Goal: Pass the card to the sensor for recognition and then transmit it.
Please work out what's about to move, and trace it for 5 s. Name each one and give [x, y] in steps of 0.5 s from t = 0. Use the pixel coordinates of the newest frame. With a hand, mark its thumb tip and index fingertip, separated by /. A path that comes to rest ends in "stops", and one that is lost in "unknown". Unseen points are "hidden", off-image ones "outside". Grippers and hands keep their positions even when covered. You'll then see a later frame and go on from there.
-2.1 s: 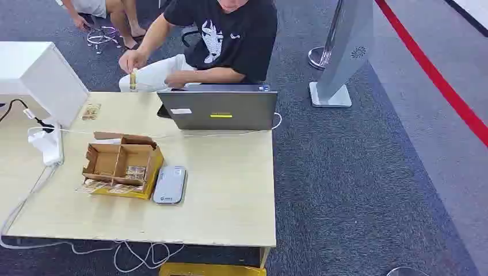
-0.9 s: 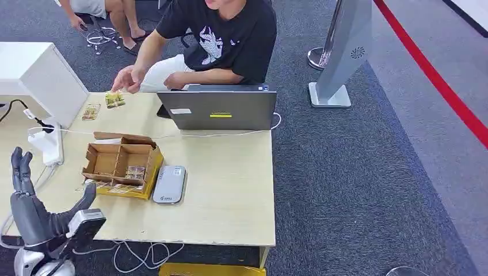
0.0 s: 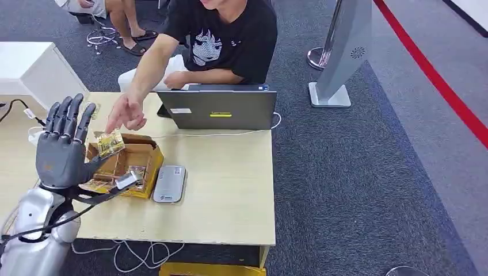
yellow picture card: [111, 143] [103, 143] [104, 135] [101, 131] [130, 154] [156, 181] [160, 179] [160, 165] [160, 150] [158, 139] [157, 127]
grey five-fingered robot hand: [107, 155]/[93, 105] [104, 155]/[101, 101] [105, 144]/[105, 117] [105, 135]/[107, 127] [136, 158]/[138, 151] [160, 184]/[162, 176] [164, 182]/[165, 175] [165, 168]/[166, 160] [166, 153]/[167, 146] [164, 143]/[164, 136] [163, 134]/[162, 125]
human hand on the left: [120, 124]/[108, 132] [119, 123]/[104, 131] [123, 121]/[113, 128] [113, 97]/[108, 104] [117, 91]/[114, 96] [125, 96]/[123, 101] [118, 97]/[116, 103] [106, 98]/[103, 107] [94, 100]/[91, 111] [123, 111]/[118, 117] [147, 118]/[141, 120]

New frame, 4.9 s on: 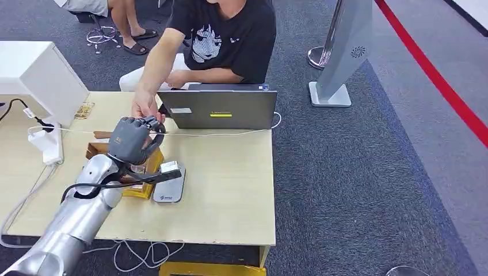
yellow picture card: [156, 130] [161, 119] [129, 112] [124, 111] [124, 111] [124, 111] [124, 111] [124, 111] [122, 109] hidden hidden
yellow divided cardboard box: [123, 165] [123, 165] [123, 165] [123, 165] [123, 165] [123, 165] [122, 165] [121, 163] [123, 155] stops
gold picture card: hidden hidden hidden hidden [89, 185] [89, 185] [89, 185] [88, 185] hidden hidden [95, 177]
grey five-fingered robot hand: [162, 134]/[162, 127] [167, 131]/[162, 114] [172, 143]/[172, 100] [177, 152]/[185, 112] [161, 185]/[175, 149] [149, 193]/[159, 156] [149, 191]/[158, 154] [146, 189]/[152, 151] [136, 186]/[139, 147] [141, 187]/[143, 148] [147, 189]/[147, 150]
human hand on the left: [146, 120]/[140, 122] [152, 109]/[145, 113] [133, 96]/[123, 107] outside outside [140, 25]/[127, 24] [130, 111]/[105, 115] [125, 129]/[104, 133] [127, 123]/[103, 129] stops

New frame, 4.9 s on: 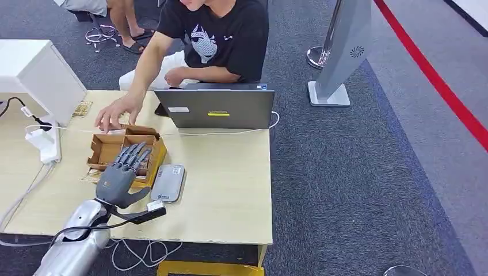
gold picture card: [95, 177] hidden hidden hidden hidden hidden hidden [114, 166] [120, 136] [120, 113] [121, 96]
grey five-fingered robot hand: [149, 189]/[149, 150] [142, 188]/[141, 148] [136, 186]/[134, 147] [128, 185]/[130, 146] [125, 186]/[128, 148] [121, 182]/[125, 153] [119, 178]/[122, 160] [117, 168]/[120, 159] [112, 135]/[118, 123] [111, 112]/[116, 99] [114, 100]/[116, 85]
human hand on the left: [131, 124]/[105, 130] [126, 125]/[100, 131] [121, 127]/[95, 132] [120, 127]/[93, 132] [120, 127]/[92, 132] [122, 125]/[94, 132] [124, 124]/[96, 132] [123, 123]/[96, 132] [126, 116]/[101, 126] [139, 91]/[118, 109] [140, 79]/[123, 92]

